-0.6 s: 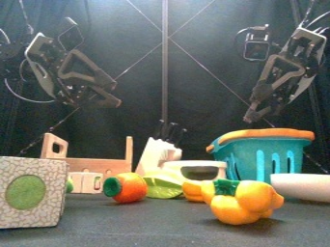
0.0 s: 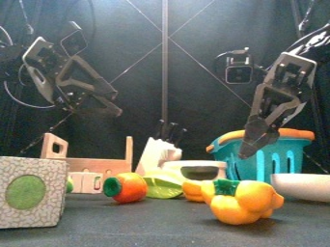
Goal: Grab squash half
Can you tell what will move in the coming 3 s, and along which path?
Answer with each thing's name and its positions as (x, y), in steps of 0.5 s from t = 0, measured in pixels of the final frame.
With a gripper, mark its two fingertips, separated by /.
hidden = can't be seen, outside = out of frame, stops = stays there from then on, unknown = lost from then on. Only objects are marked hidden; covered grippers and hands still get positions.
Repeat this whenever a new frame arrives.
orange squash half: (205, 191) (205, 191) (205, 191) (205, 191) (205, 191) (207, 188) (211, 185)
robot's left gripper: (121, 108)/(115, 91) (125, 111)/(119, 93) (125, 114)/(119, 97) (125, 114)/(119, 97) (125, 114)/(119, 97) (125, 115)/(119, 97) (127, 112)/(122, 95)
robot's right gripper: (249, 125)/(242, 147) (229, 155)/(226, 171) (211, 169)/(211, 181) (207, 182)/(207, 190) (209, 184)/(209, 191) (211, 185)/(210, 191) (220, 176)/(216, 183)

